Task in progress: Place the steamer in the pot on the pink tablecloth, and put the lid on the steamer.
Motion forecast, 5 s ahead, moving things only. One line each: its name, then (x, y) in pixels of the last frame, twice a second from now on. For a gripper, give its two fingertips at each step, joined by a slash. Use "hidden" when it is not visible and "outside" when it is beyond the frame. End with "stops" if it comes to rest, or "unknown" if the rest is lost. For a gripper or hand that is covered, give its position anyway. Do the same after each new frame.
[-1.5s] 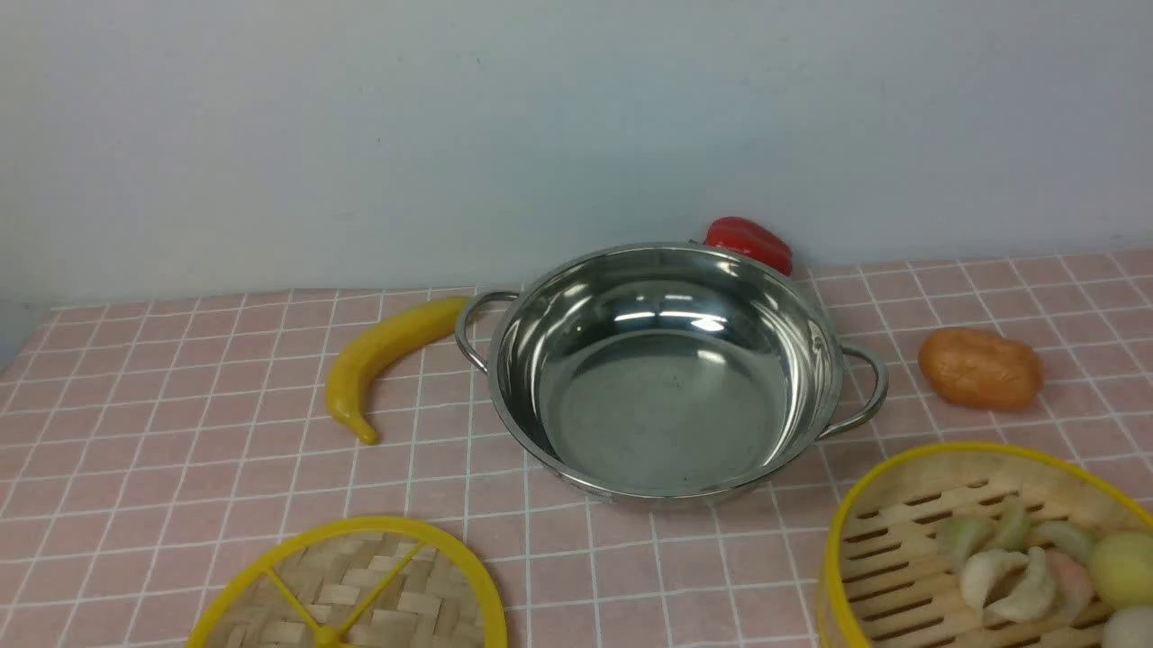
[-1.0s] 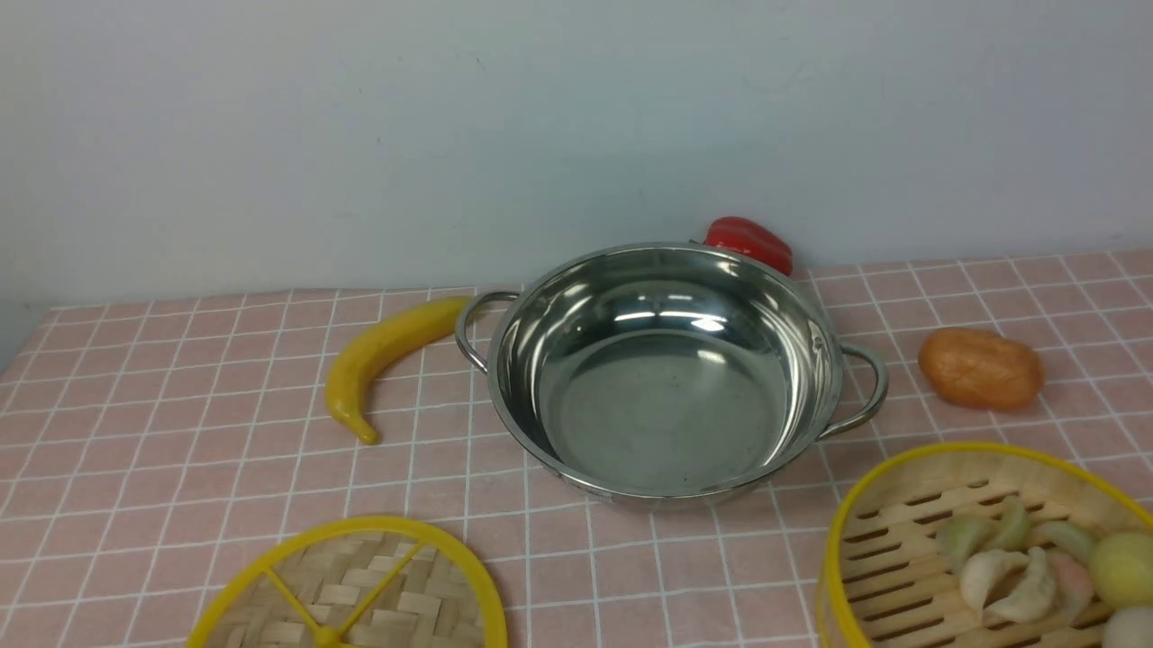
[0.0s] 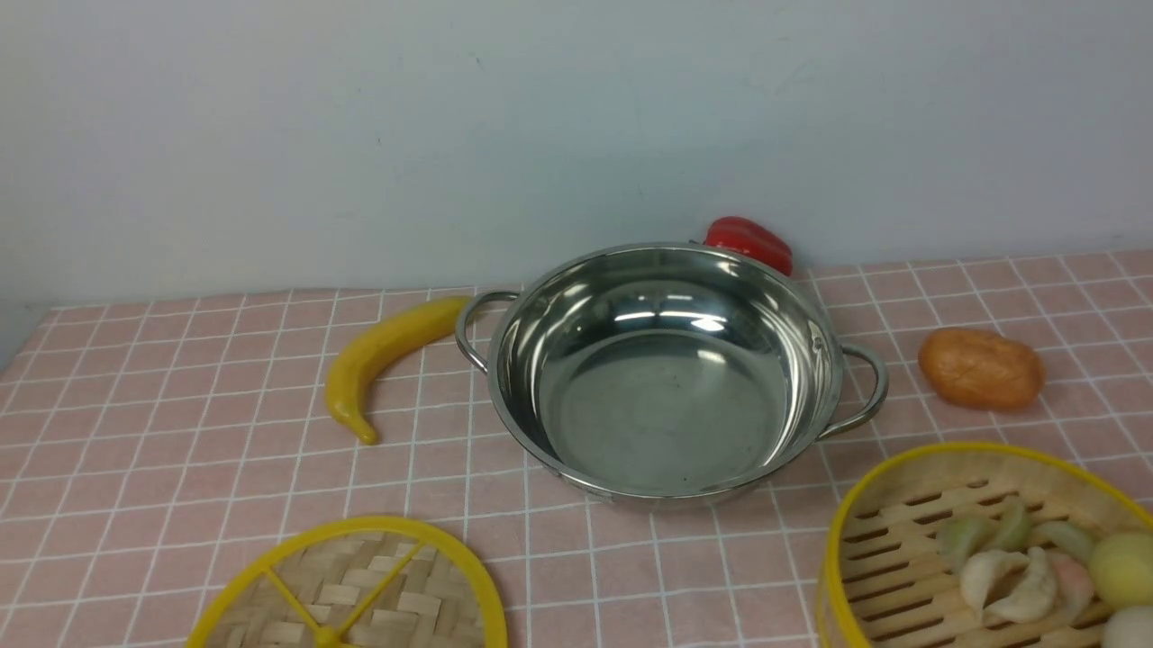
bamboo steamer basket with dumplings: (1009, 580) (1009, 580) (1009, 580) (1009, 580) (1009, 580) (1009, 580) (1014, 572) (1072, 504) (833, 322) (709, 305) (674, 358)
robot's right gripper: outside outside outside/(1072, 635) (897, 618)/(921, 589) (861, 643)/(896, 630) (850, 646)/(884, 634) outside (983, 598)/(994, 592) (777, 413)/(783, 401) (653, 405)/(656, 395) (648, 461)/(651, 451)

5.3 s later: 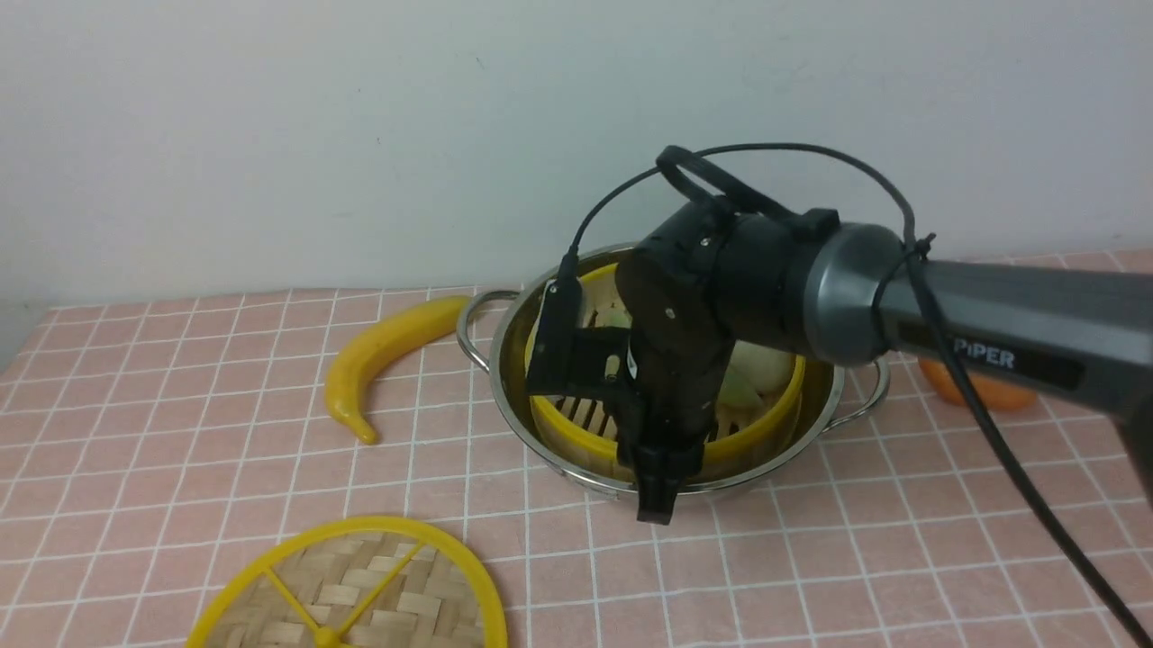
robot's left gripper: outside outside outside outside outside outside outside outside outside (1, 580)/(38, 570) (177, 537)/(222, 542)
robot's right gripper: (648, 470)/(654, 442) (633, 402)/(655, 340) (620, 148)/(620, 147) (660, 4)/(661, 4) (915, 401)/(921, 397) outside outside outside outside stops

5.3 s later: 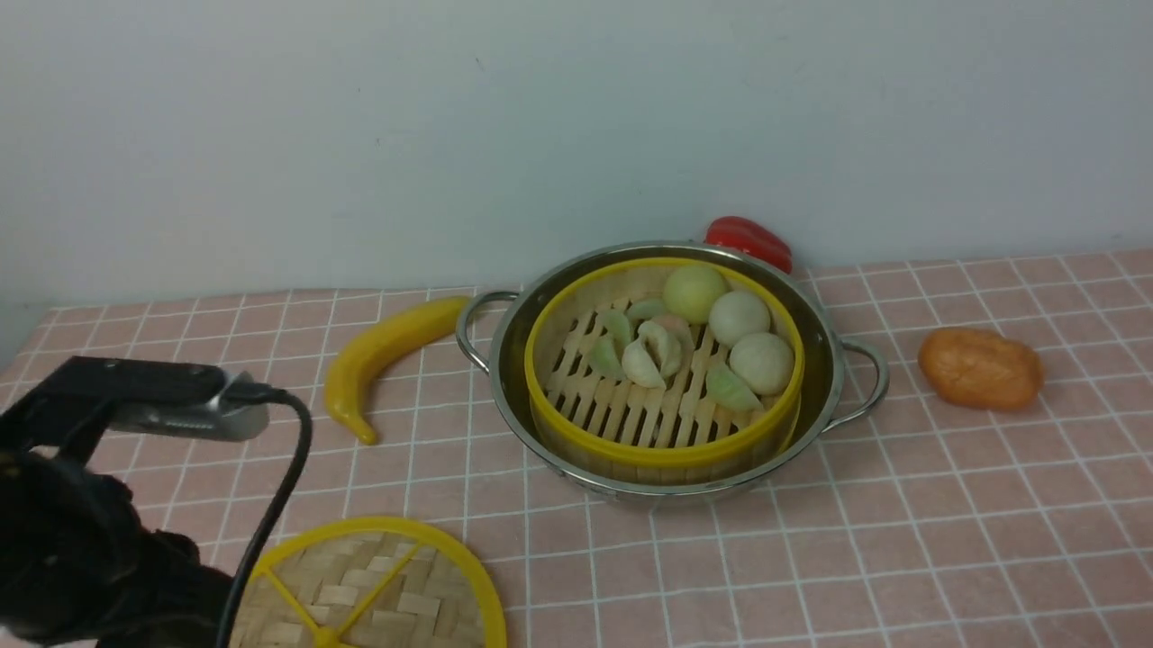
woven lid with yellow rim: (340, 641) (340, 641) (340, 641) (327, 639) (257, 630) (313, 417) (558, 302) (634, 298) (644, 323) (648, 337) (646, 338)
robot's left gripper: (163, 620)/(207, 629) (275, 611)/(308, 619) (302, 603)/(331, 613) (313, 645)/outside (278, 642)/outside (275, 329)/(289, 342) (558, 237)/(562, 255) (619, 266)/(622, 283) (629, 283)/(630, 299) (633, 290)/(633, 307) (626, 290)/(625, 307)

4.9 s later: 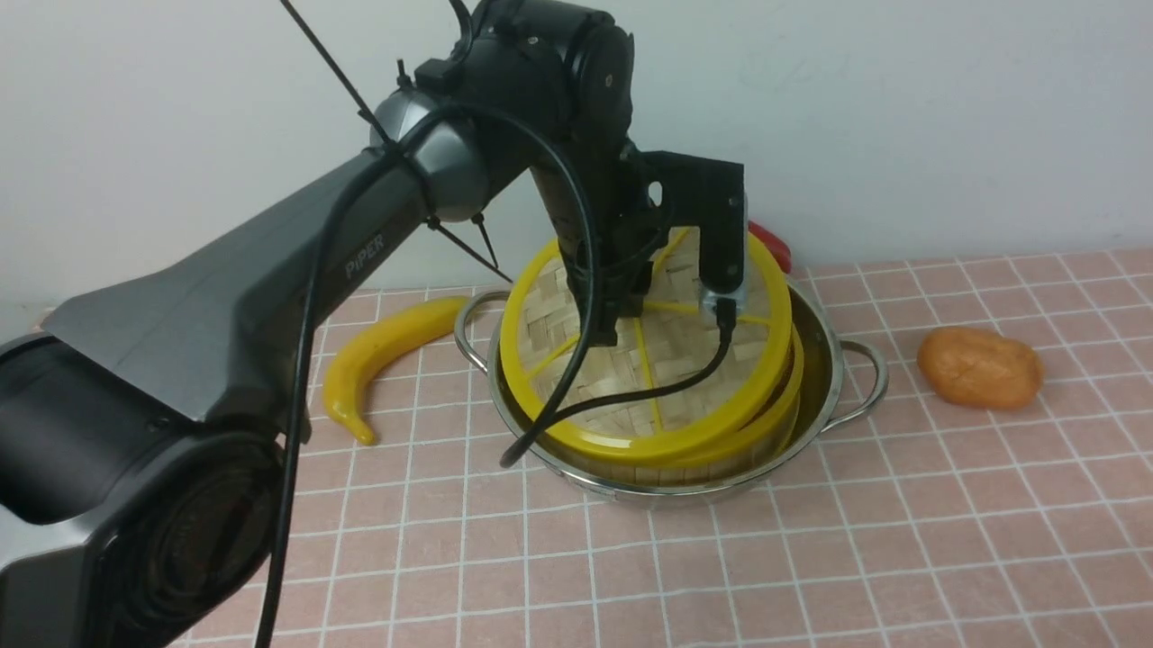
woven lid with yellow rim: (647, 338) (646, 336) (658, 331) (658, 330) (664, 320) (659, 329) (653, 340) (655, 336) (660, 347) stops
robot's left gripper: (628, 291)/(627, 308) (631, 289)/(629, 306) (642, 285)/(639, 303) (644, 279)/(641, 296) (655, 277)/(652, 294) (645, 217)/(644, 237) (624, 283)/(623, 302) (641, 285)/(640, 303) (653, 294)/(652, 312) (660, 292)/(659, 309) (663, 297)/(662, 314)

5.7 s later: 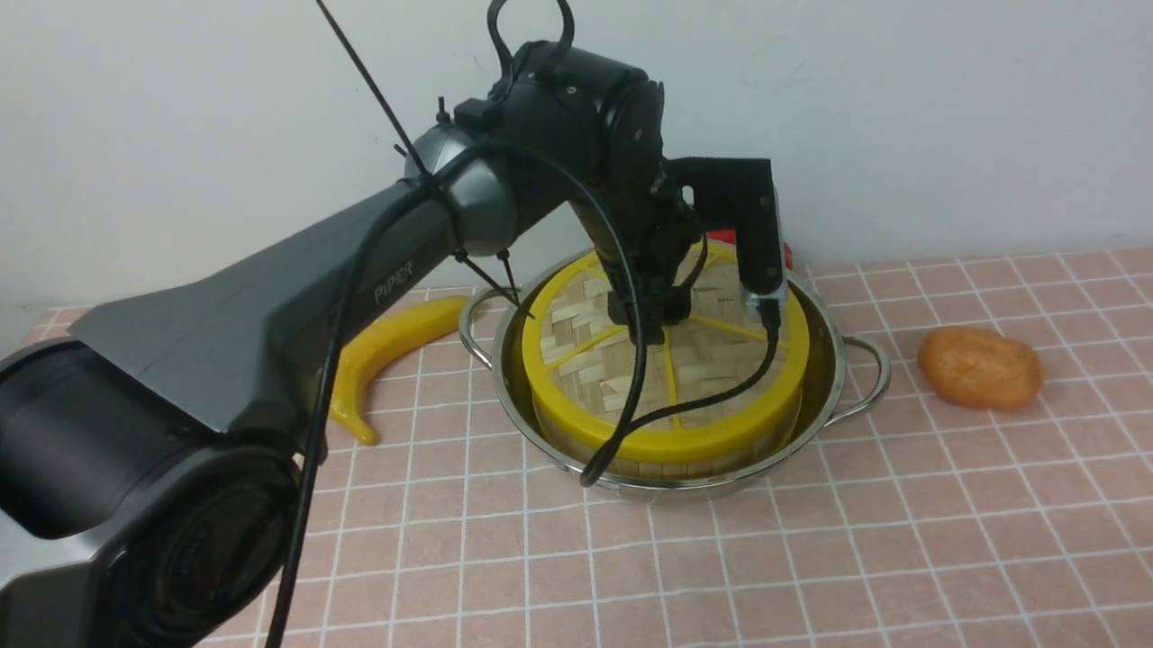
robot's left gripper: (666, 246)/(670, 316) (506, 47)/(539, 98) outside (554, 291)/(556, 293) (495, 86)/(497, 87) outside (122, 158)/(132, 160) (13, 602)/(30, 603) outside stops

